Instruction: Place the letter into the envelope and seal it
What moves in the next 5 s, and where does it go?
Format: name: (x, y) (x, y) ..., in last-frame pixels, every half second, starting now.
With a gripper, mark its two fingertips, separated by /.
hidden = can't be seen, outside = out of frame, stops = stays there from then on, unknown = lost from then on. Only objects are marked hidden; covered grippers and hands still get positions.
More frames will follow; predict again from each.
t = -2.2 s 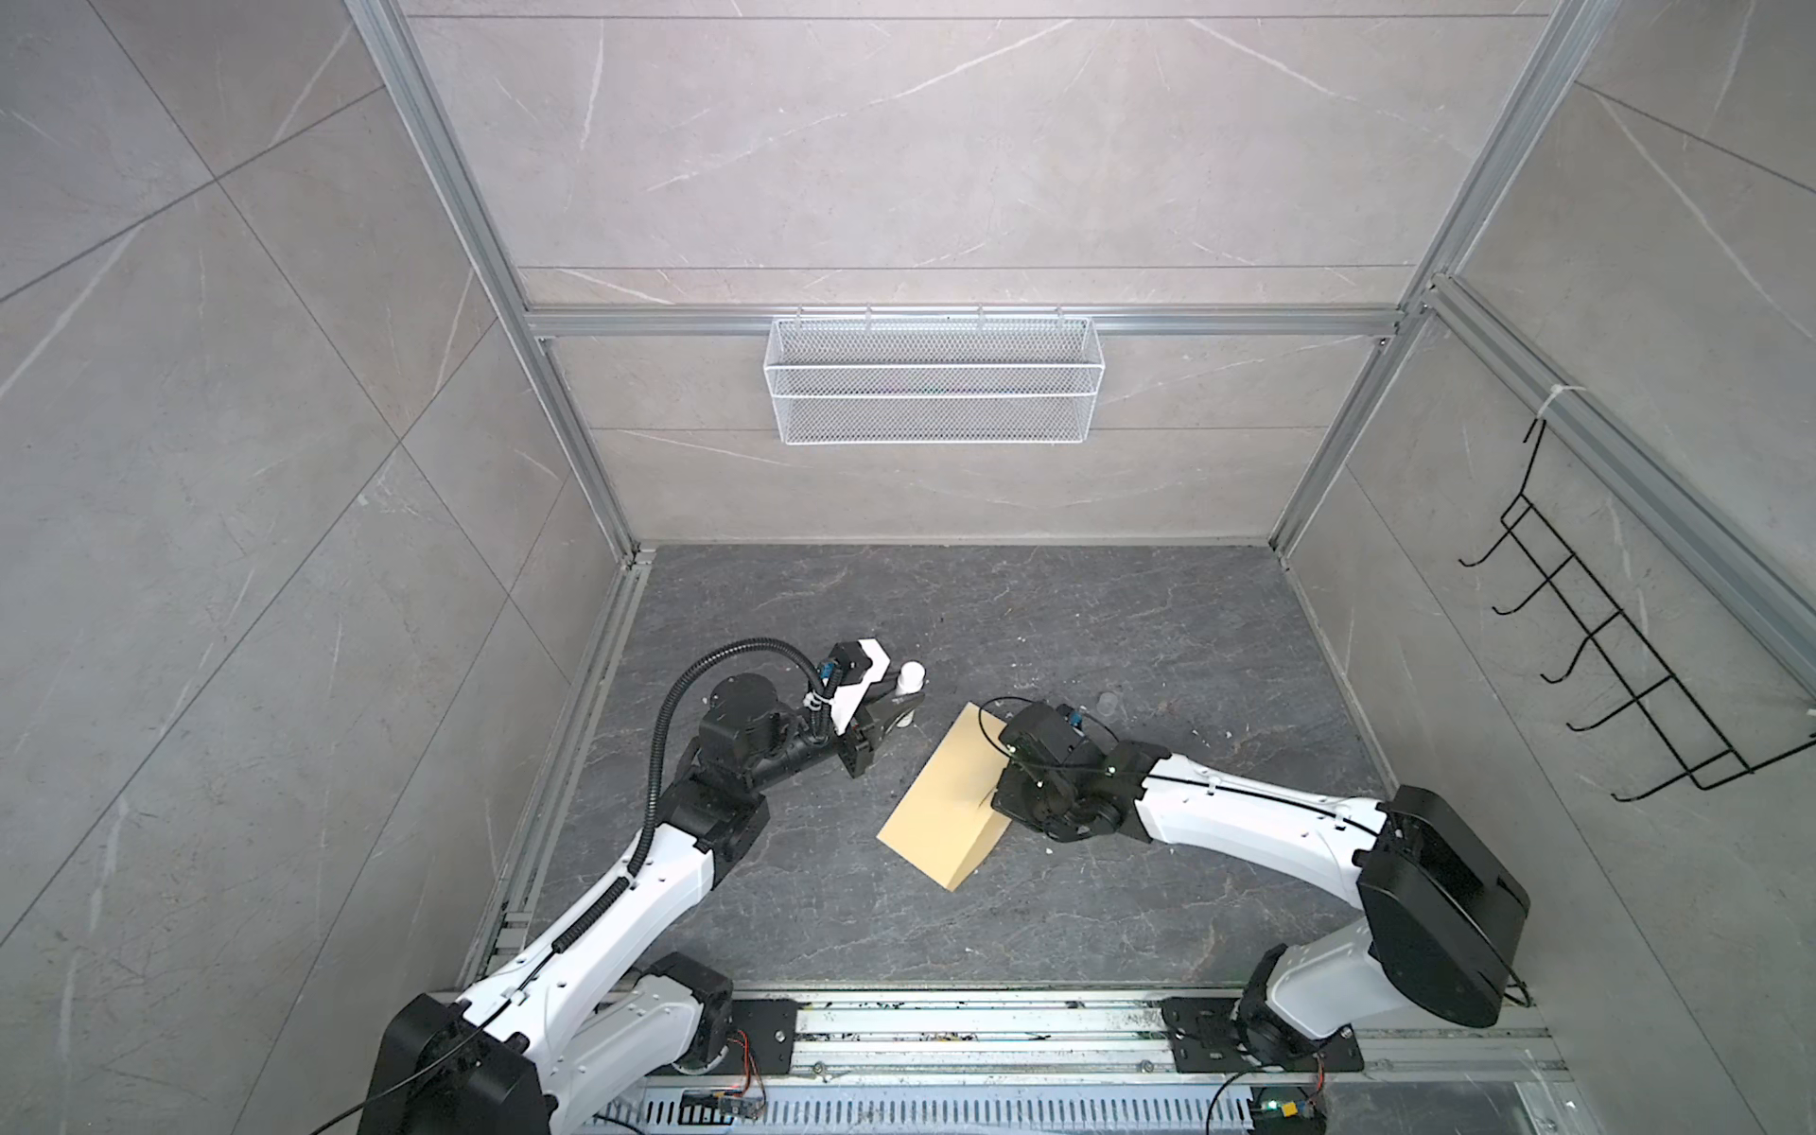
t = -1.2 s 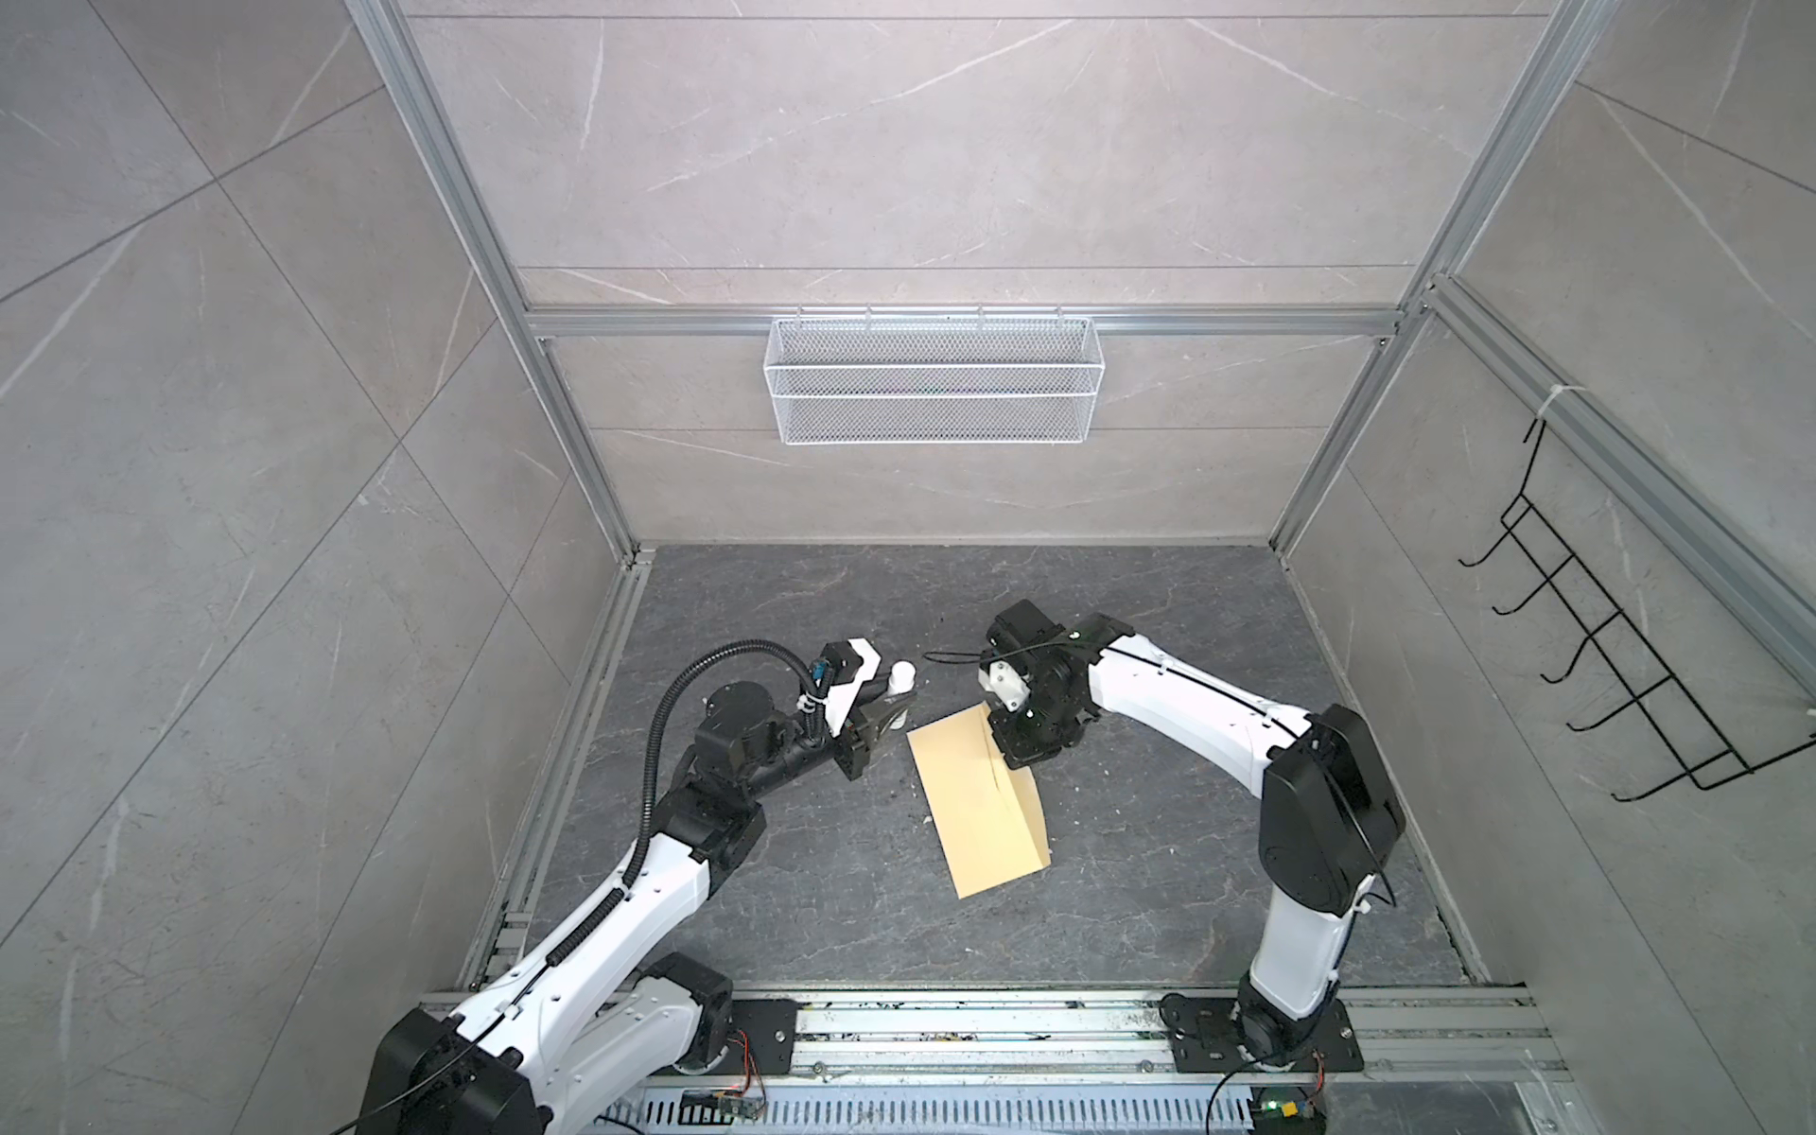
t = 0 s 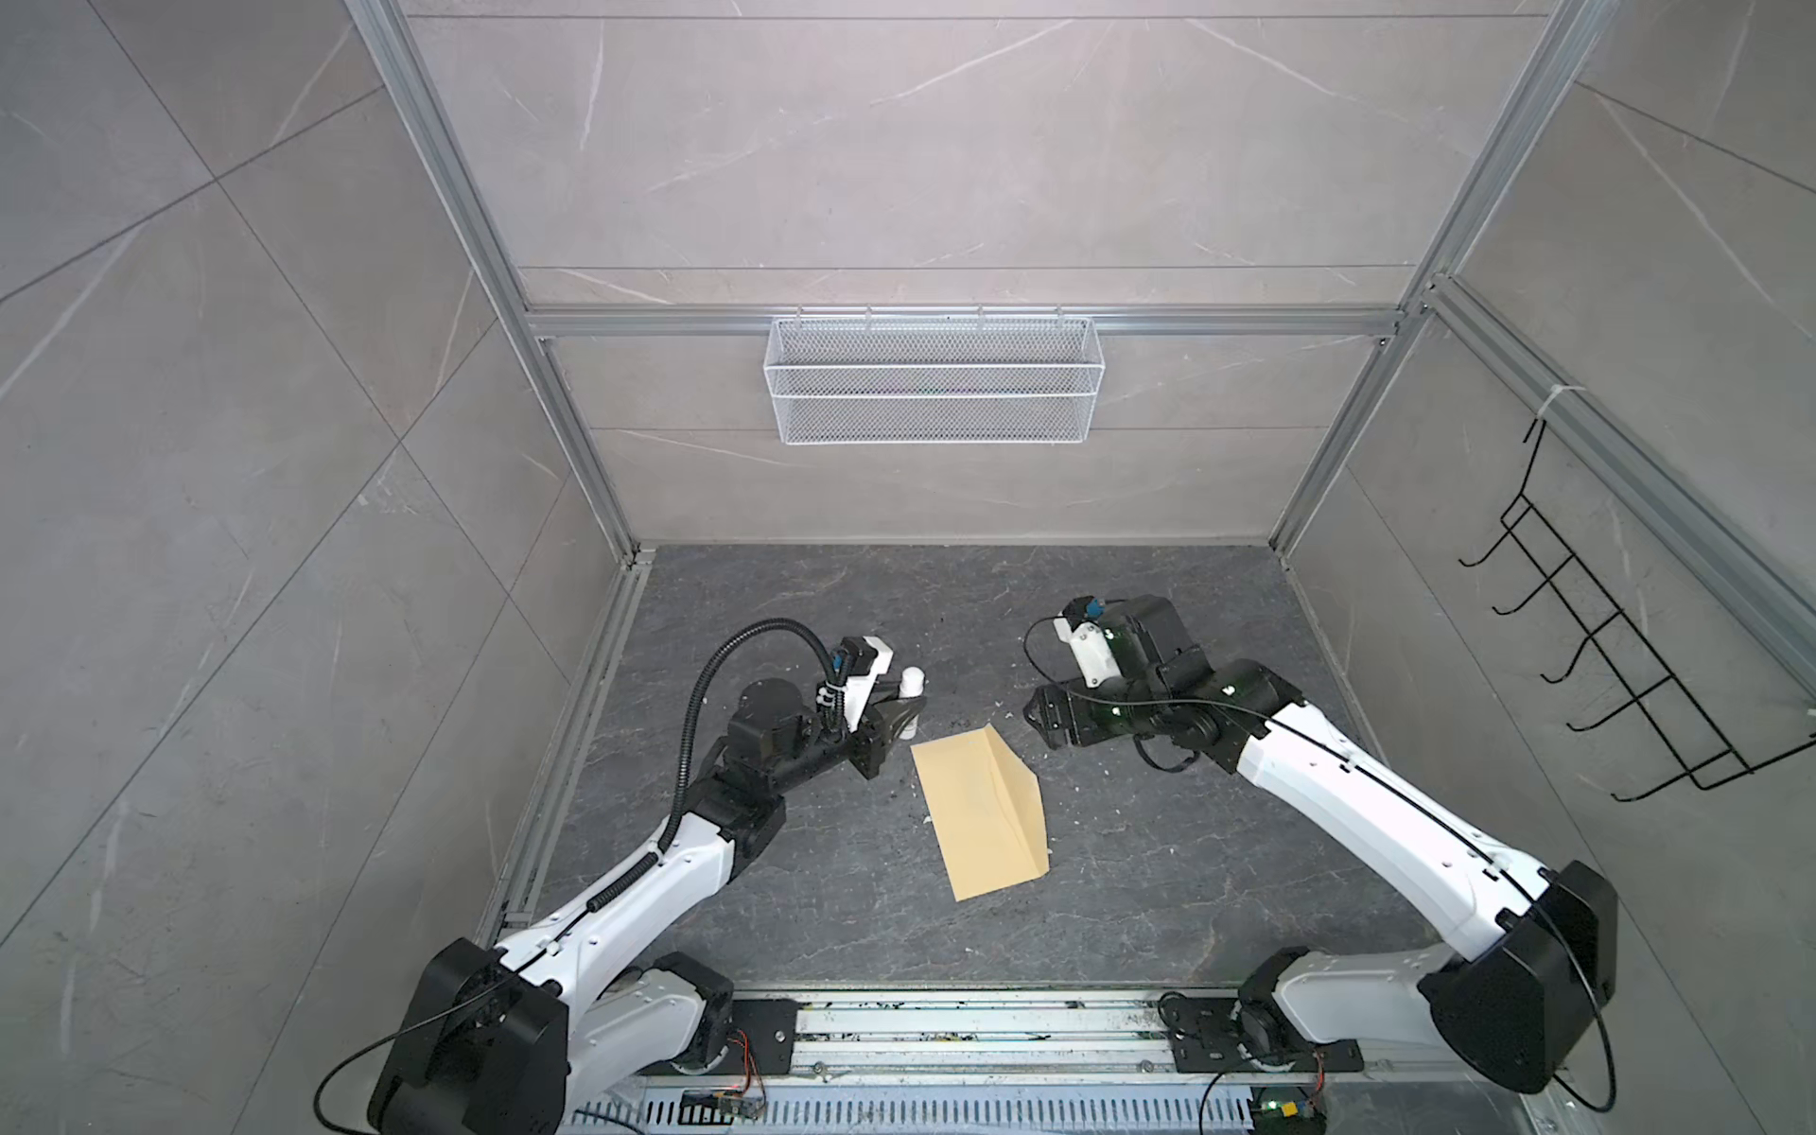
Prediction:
white glue stick: (911, 701) (941, 738) (944, 747) stops
robot's left gripper: (910, 689)/(924, 702) (944, 733)/(957, 745) (943, 737)/(956, 747) stops
robot's right gripper: (1028, 714)/(1084, 698) (1066, 750)/(1092, 748) (1049, 768)/(1053, 768) (1030, 778)/(1033, 778) (1012, 781)/(1014, 782) (992, 798)/(994, 798) (975, 797)/(977, 797) (964, 802)/(966, 803) (976, 817)/(978, 817) (995, 838)/(997, 838) (987, 830)/(989, 830)

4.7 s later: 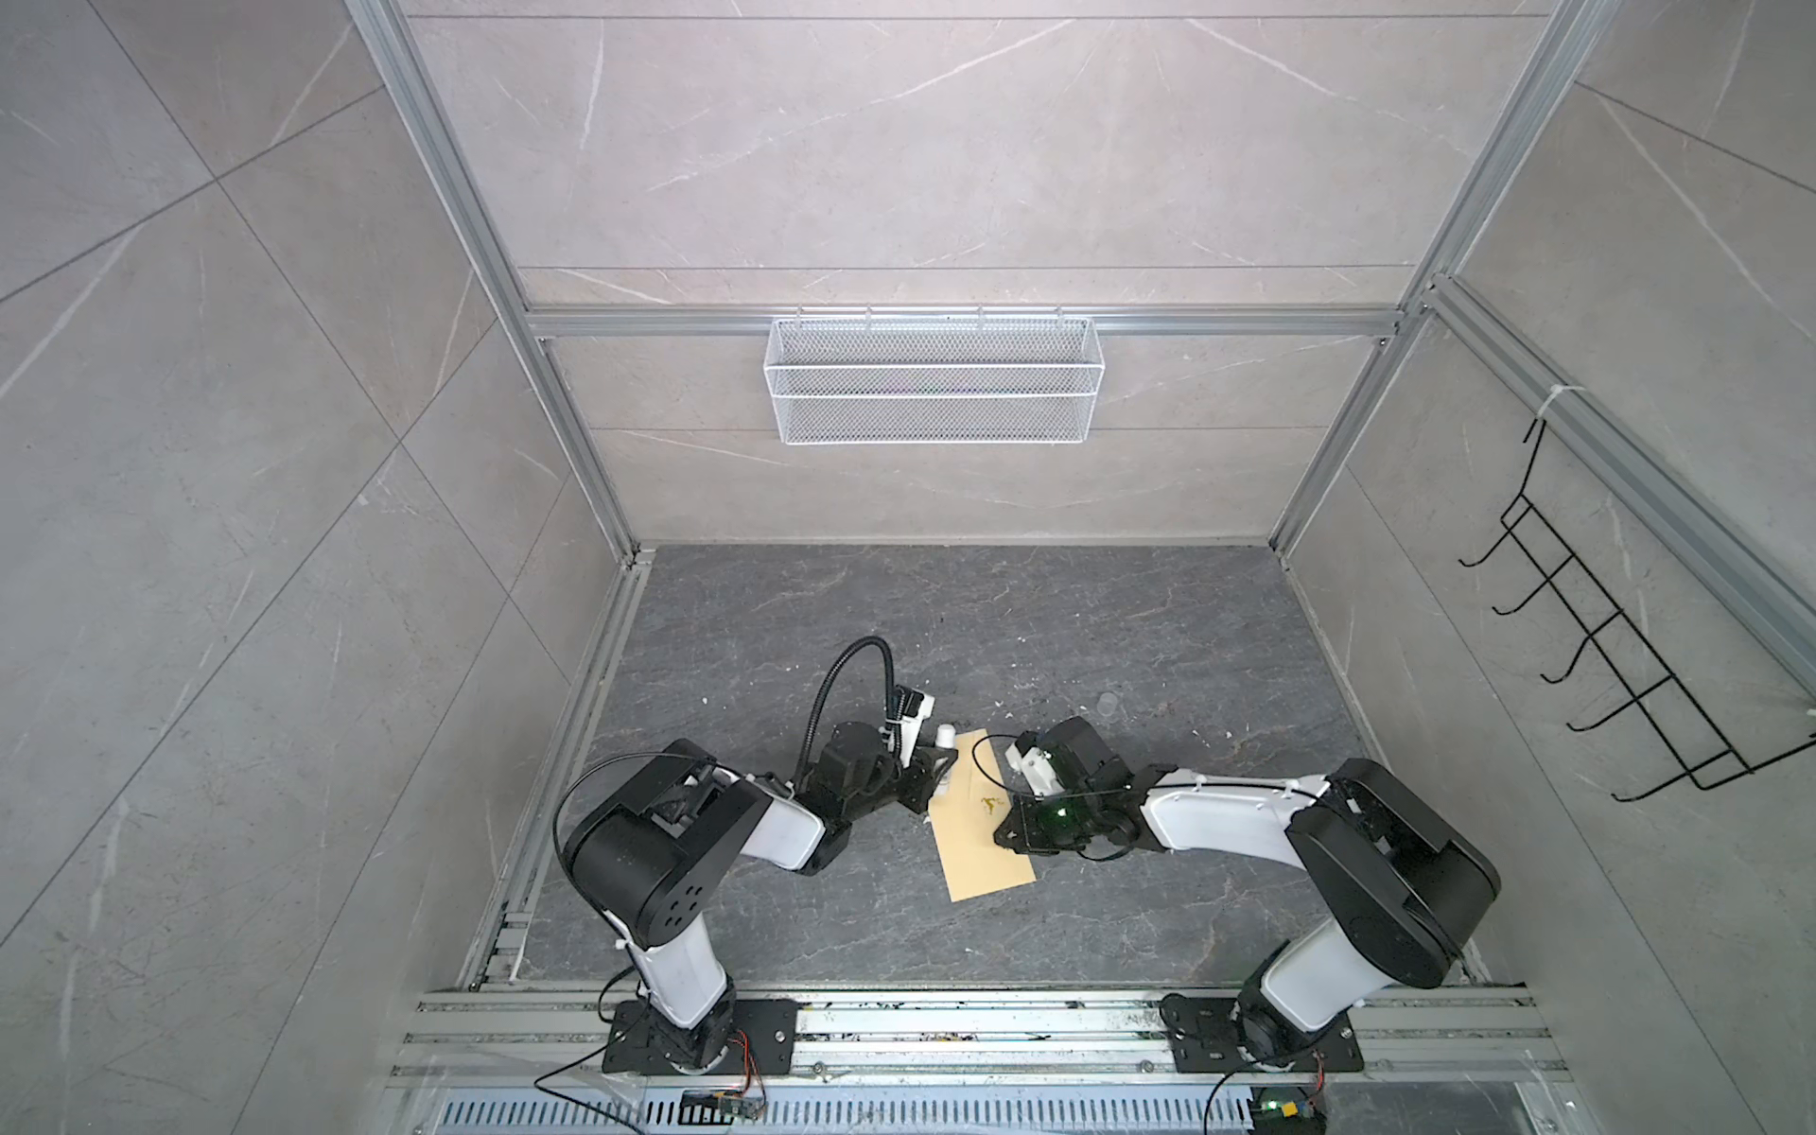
white glue stick: (942, 755) (942, 755) (942, 755) (942, 755) (942, 755) (942, 755) (942, 747) (940, 706) (938, 665) (940, 626) (947, 621)
robot's left gripper: (941, 748)/(954, 755) (941, 748)/(954, 755) (941, 748)/(954, 755) (940, 748)/(954, 755) (940, 747)/(954, 754) (940, 747)/(954, 754) (941, 747)/(954, 754) (940, 747)/(954, 754) (941, 645)/(956, 651) (936, 612)/(949, 612) (943, 611)/(953, 610)
robot's right gripper: (997, 841)/(999, 841) (975, 815)/(977, 815) (968, 801)/(970, 801) (975, 770)/(977, 771) (975, 782)/(977, 782) (993, 829)/(995, 829) (993, 832)/(996, 832) (978, 803)/(980, 803) (972, 728)/(999, 719) (954, 685)/(977, 671) (944, 664)/(955, 657)

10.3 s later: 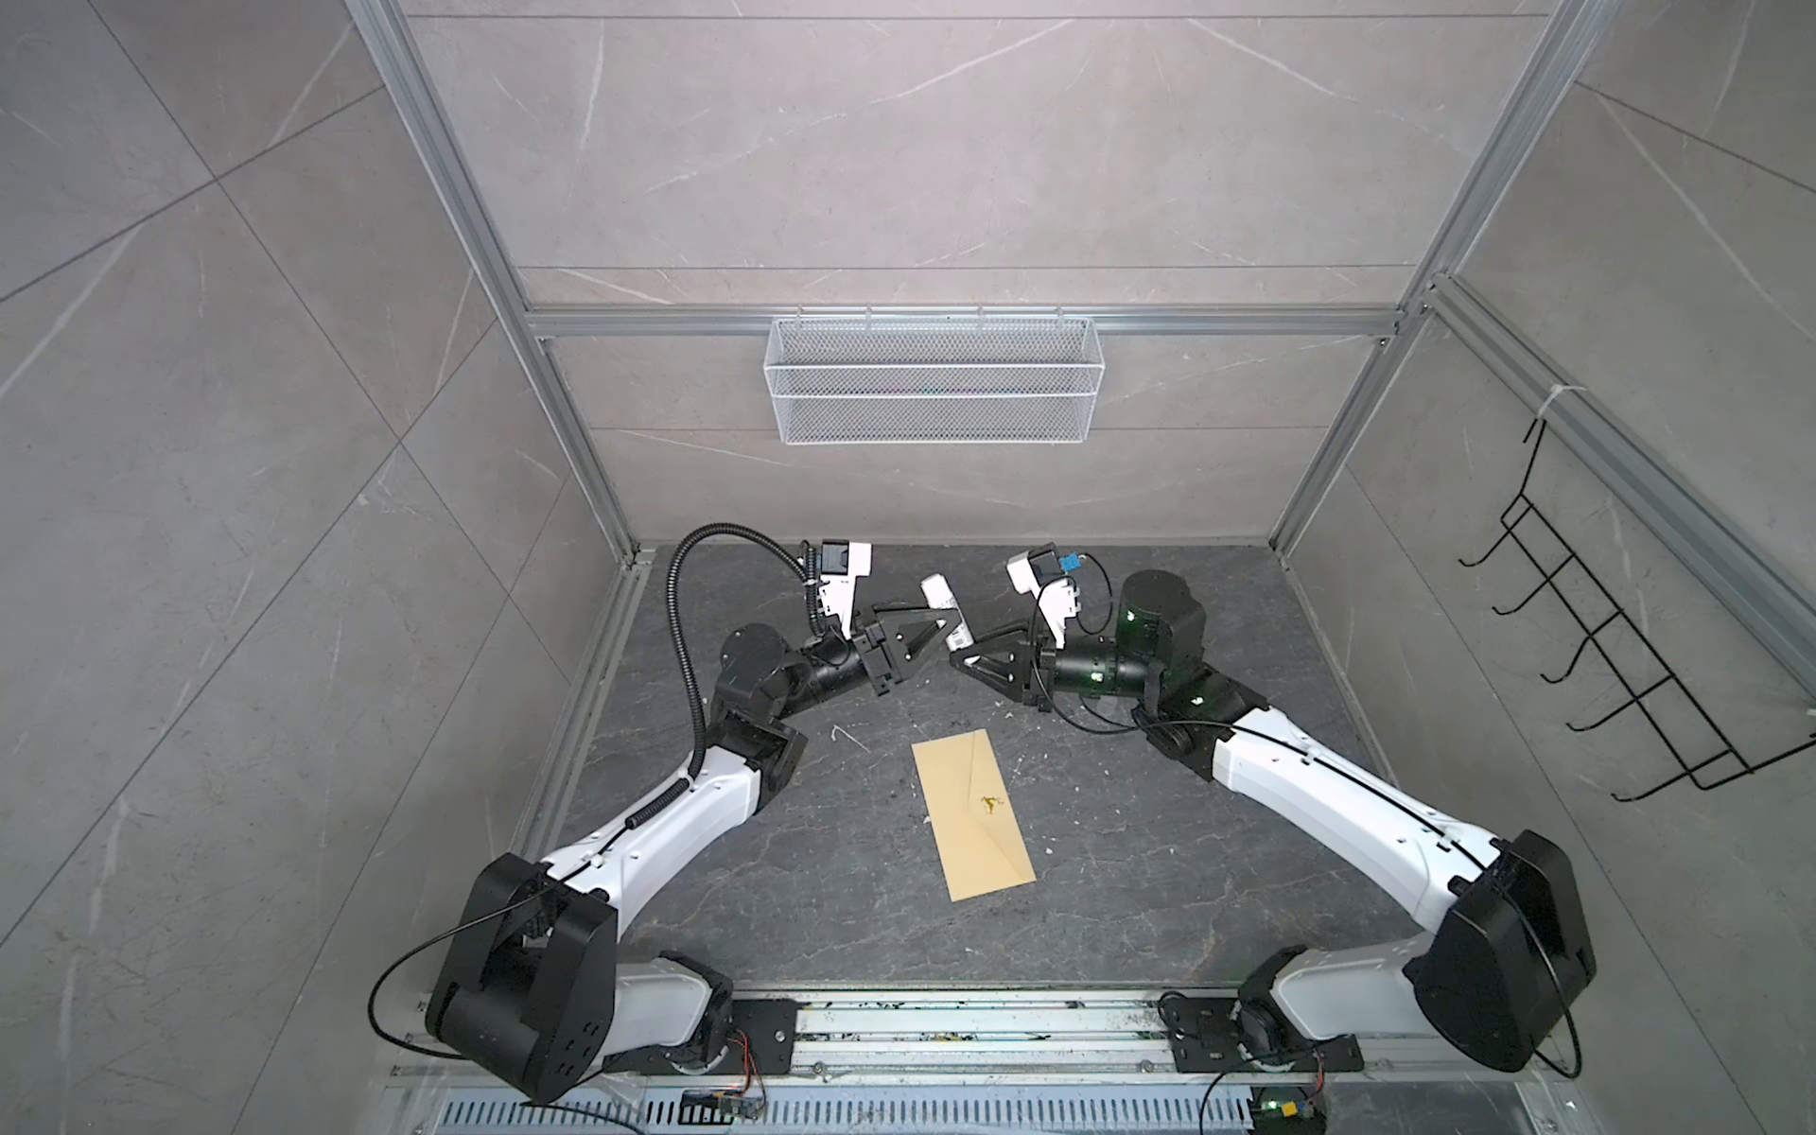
robot's right gripper: (952, 658)/(956, 649) (945, 661)/(955, 652) (937, 653)/(955, 641) (933, 652)/(955, 638) (959, 659)/(1005, 624) (944, 658)/(959, 643) (940, 644)/(946, 637) (938, 643)/(942, 638) (924, 651)/(937, 643) (926, 641)/(943, 630) (925, 641)/(942, 629)

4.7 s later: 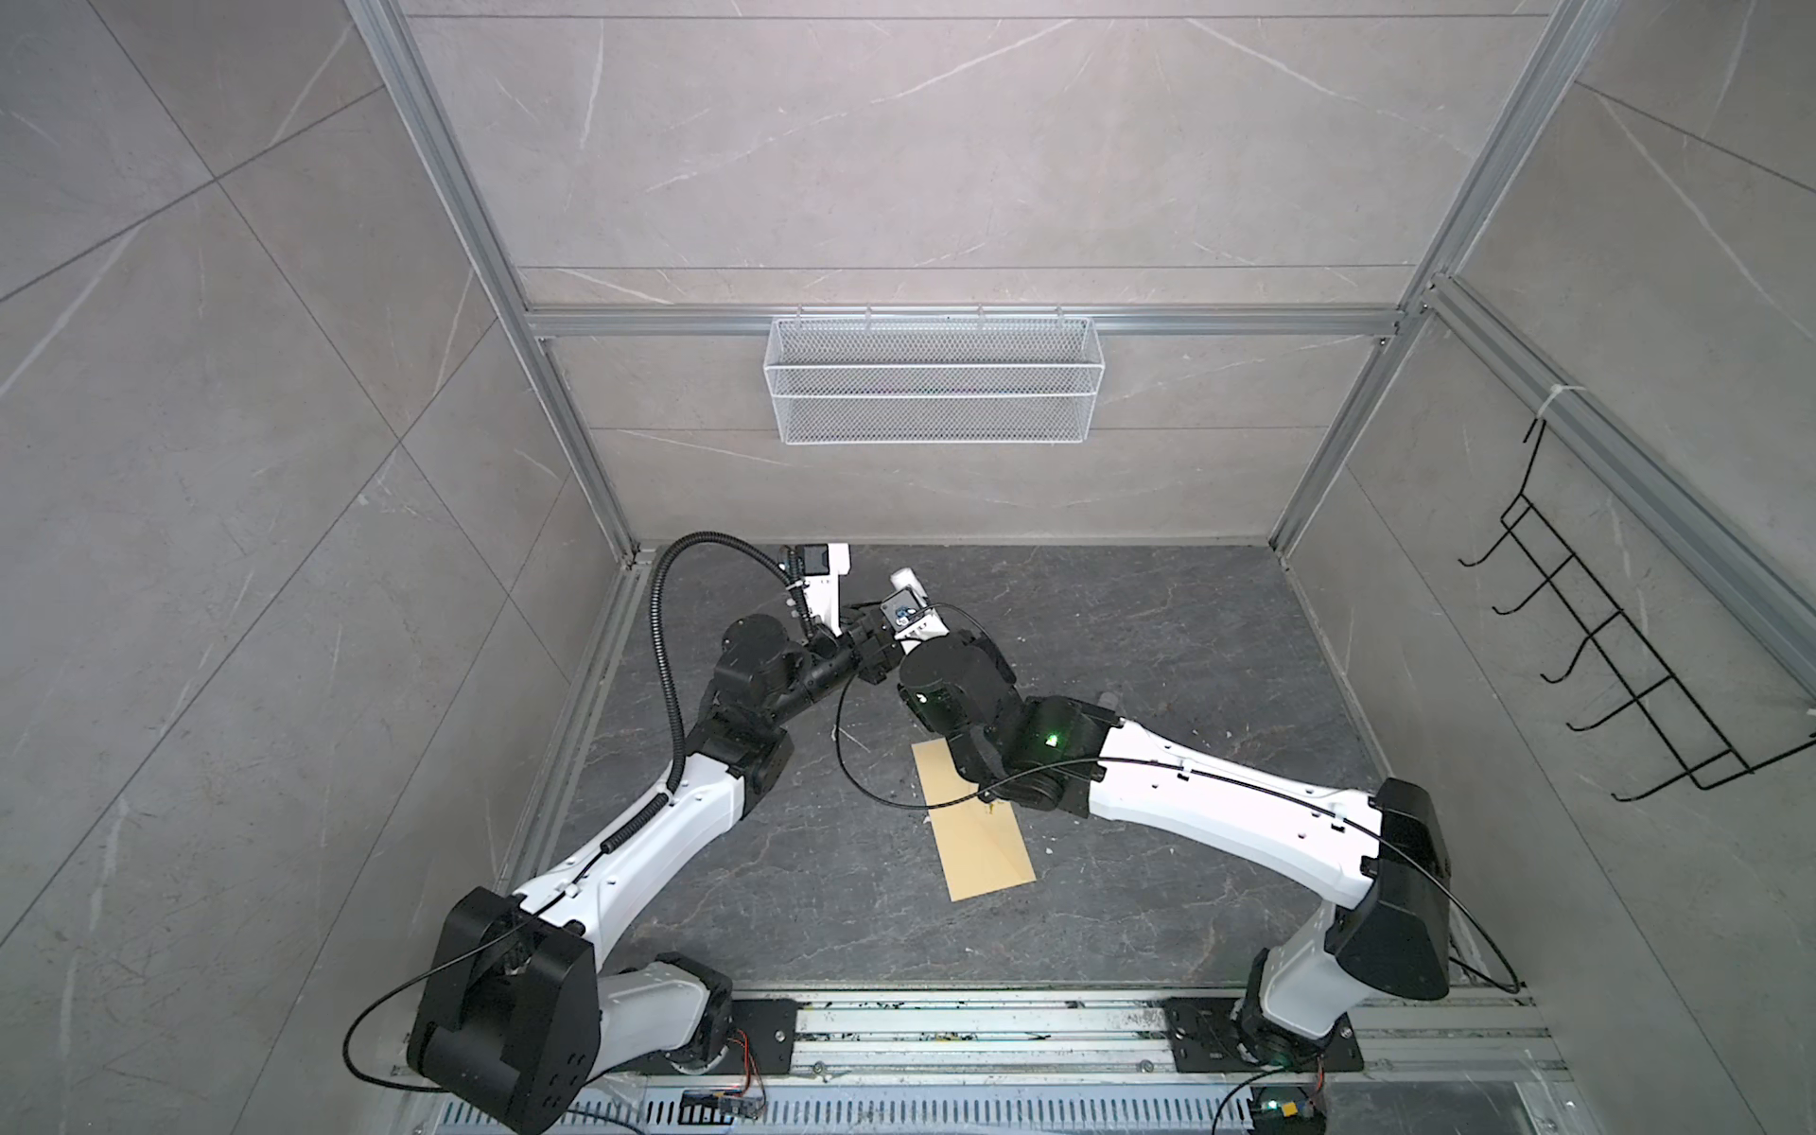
robot's right gripper: (926, 640)/(943, 628) (929, 644)/(946, 632) (939, 646)/(953, 635) (933, 658)/(941, 648) (925, 675)/(931, 665) (927, 670)/(936, 660) (909, 651)/(925, 641) (906, 642)/(925, 630) (944, 655)/(984, 626) (920, 663)/(934, 646) (919, 655)/(924, 649)

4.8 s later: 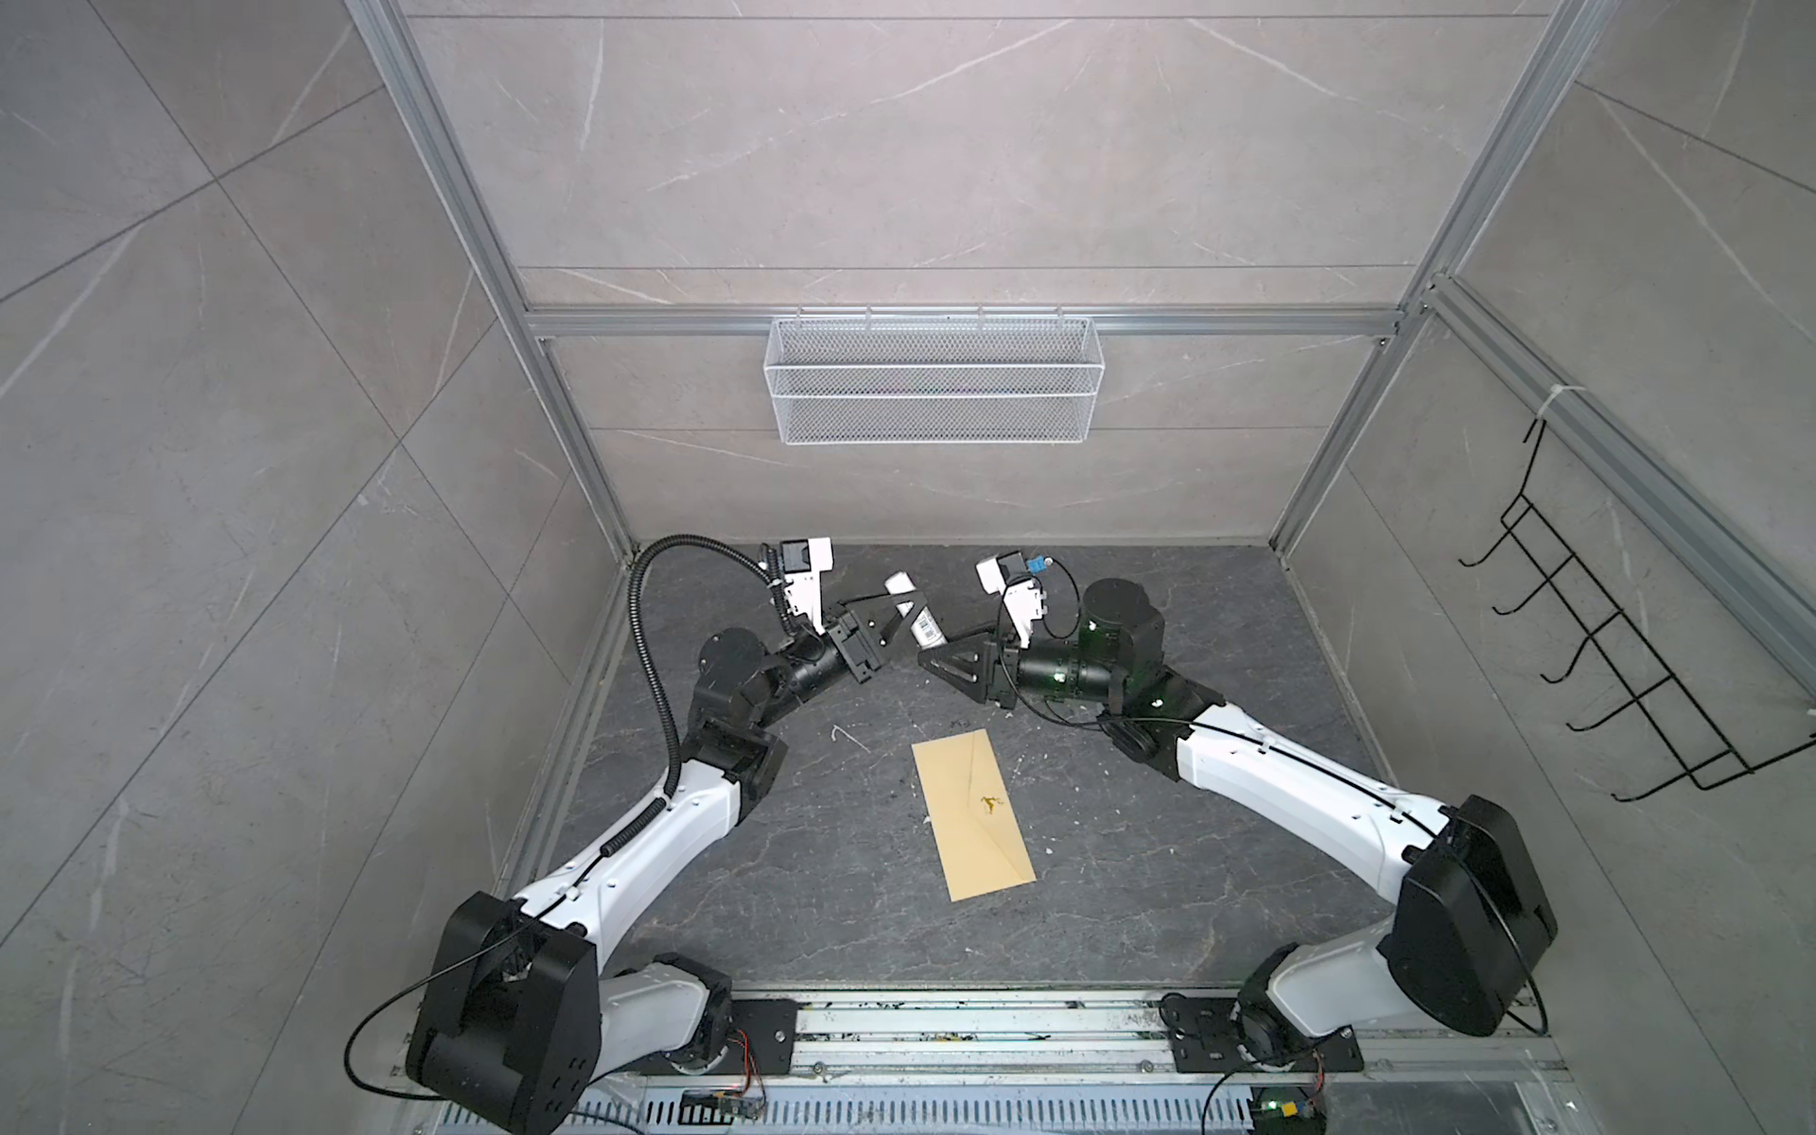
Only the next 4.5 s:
white glue stick: (917, 613) (914, 612) (912, 611) (912, 612) (918, 621) (925, 633) (925, 651) (926, 673) stops
robot's left gripper: (916, 594)/(923, 595) (917, 594)/(923, 595) (916, 601)/(923, 601) (908, 594)/(916, 594) (920, 603)/(928, 605) (926, 607)/(934, 612) (928, 627)/(938, 636) (931, 653)/(942, 671) (937, 667)/(948, 685) (938, 666)/(949, 684)
robot's right gripper: (918, 658)/(927, 647) (919, 653)/(924, 647) (916, 659)/(932, 650) (915, 647)/(933, 636) (933, 657)/(981, 623) (936, 670)/(962, 643) (960, 660)/(992, 633) (970, 677)/(1007, 646) (934, 665)/(981, 630) (925, 676)/(966, 649)

